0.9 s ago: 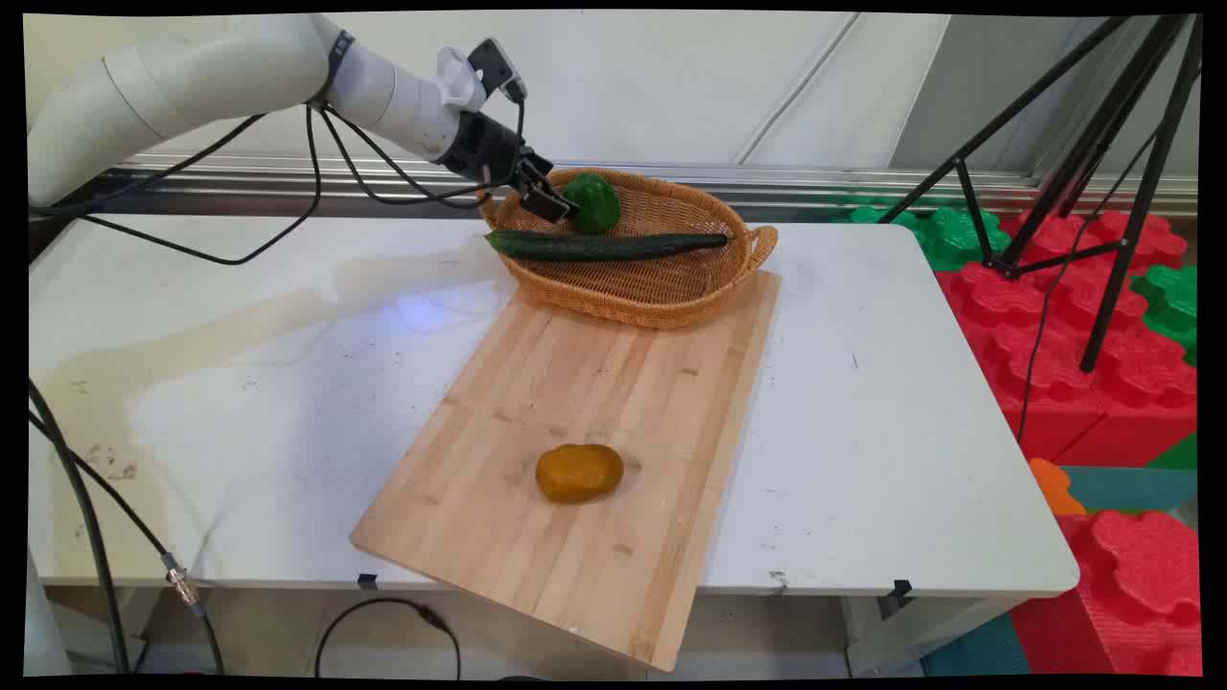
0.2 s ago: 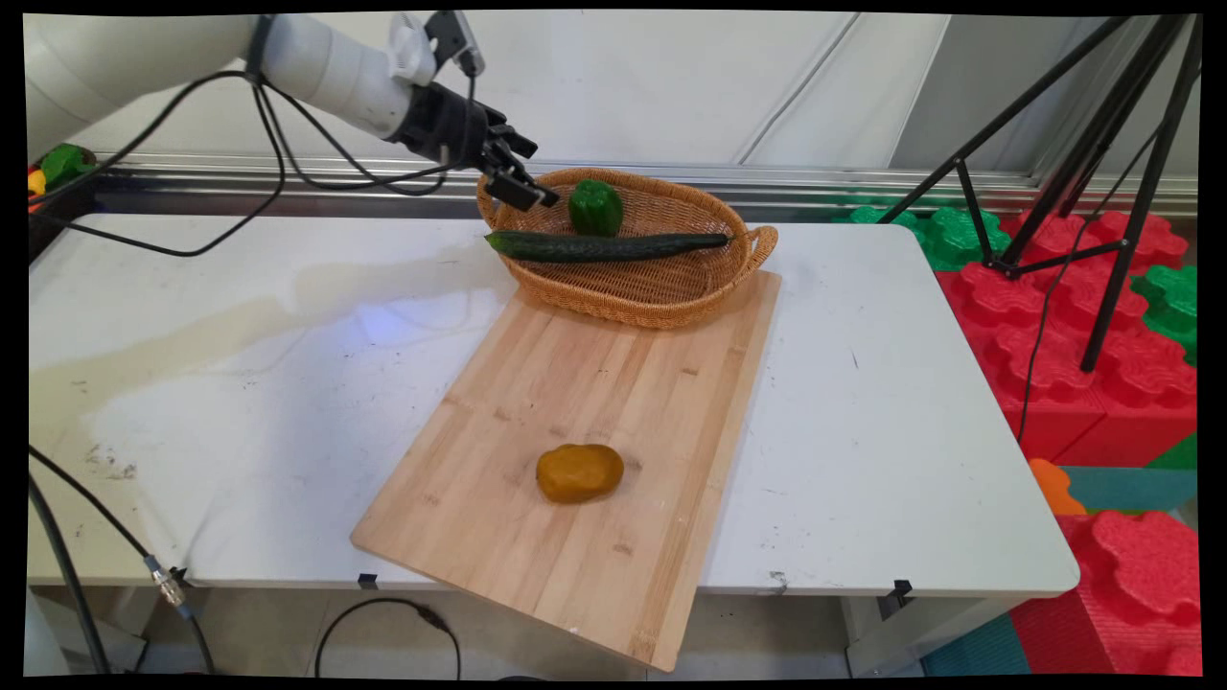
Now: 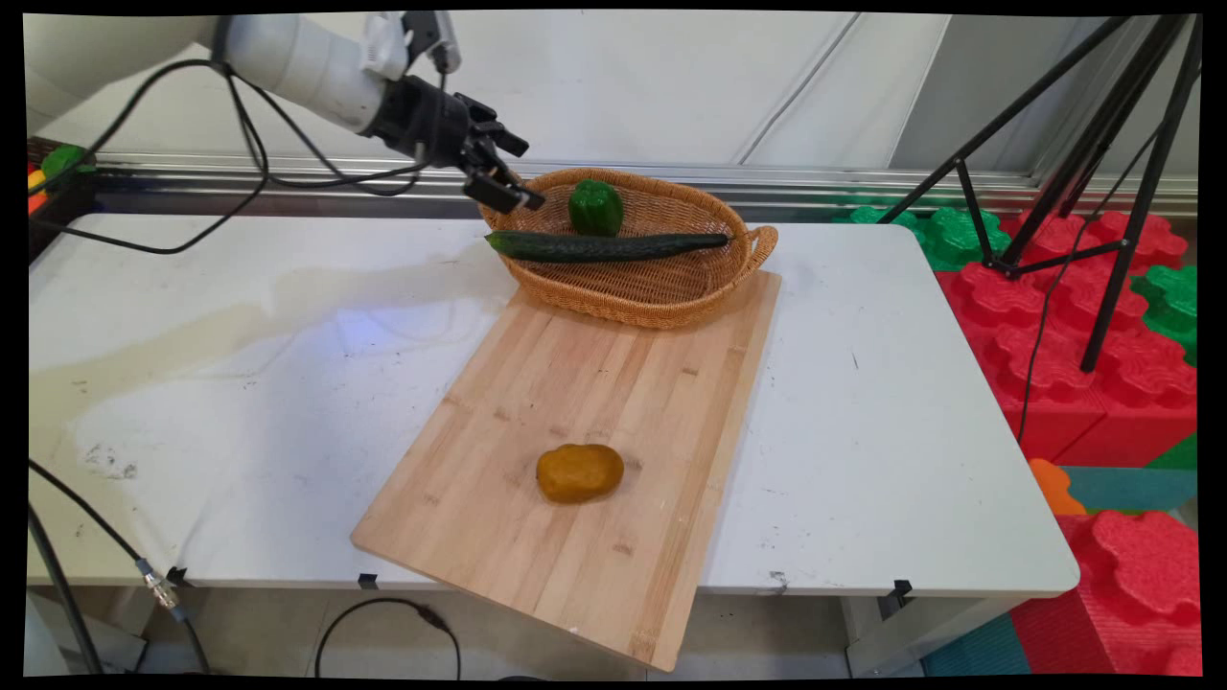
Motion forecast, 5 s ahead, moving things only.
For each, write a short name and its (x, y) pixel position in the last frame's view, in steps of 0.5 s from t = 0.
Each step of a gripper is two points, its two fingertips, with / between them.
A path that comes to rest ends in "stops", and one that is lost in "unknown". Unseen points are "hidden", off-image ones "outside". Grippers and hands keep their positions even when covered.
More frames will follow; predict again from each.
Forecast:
brown potato: (579, 471) (579, 471) (579, 471) (579, 471) (579, 471) (579, 471) (579, 471) (580, 471) (582, 470) (577, 457) (563, 434)
black two-finger gripper: (525, 148)/(543, 203) (501, 178)/(501, 243) (491, 215)/(476, 288) (505, 266)/(485, 340) (532, 326)/(514, 401) (561, 387)/(547, 462) (577, 419)/(562, 494) (589, 437)/(578, 508) (592, 445)/(588, 499) (587, 432)/(582, 487) (573, 409)/(567, 466)

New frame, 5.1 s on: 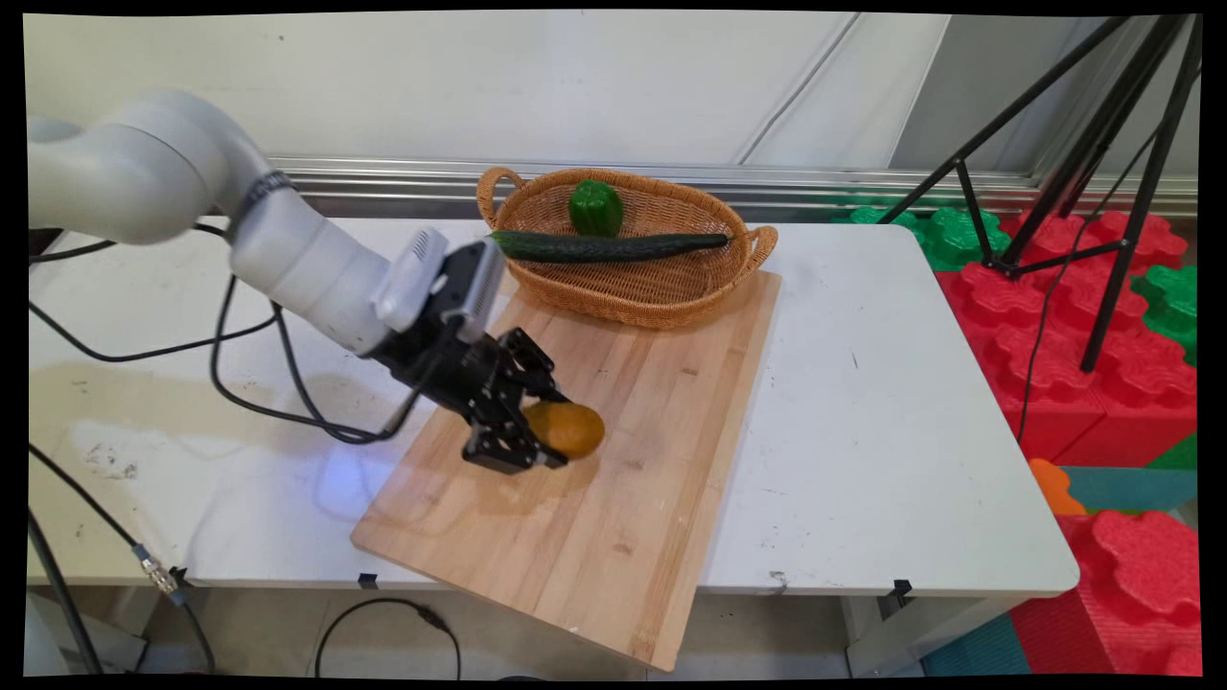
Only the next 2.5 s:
brown potato: (560, 429) (532, 365) (523, 263) (538, 200) (568, 206) (589, 213)
black two-finger gripper: (569, 404)/(564, 462) (538, 340)/(535, 398) (521, 241)/(531, 293) (534, 180)/(549, 225) (564, 186)/(582, 228) (585, 194)/(604, 234)

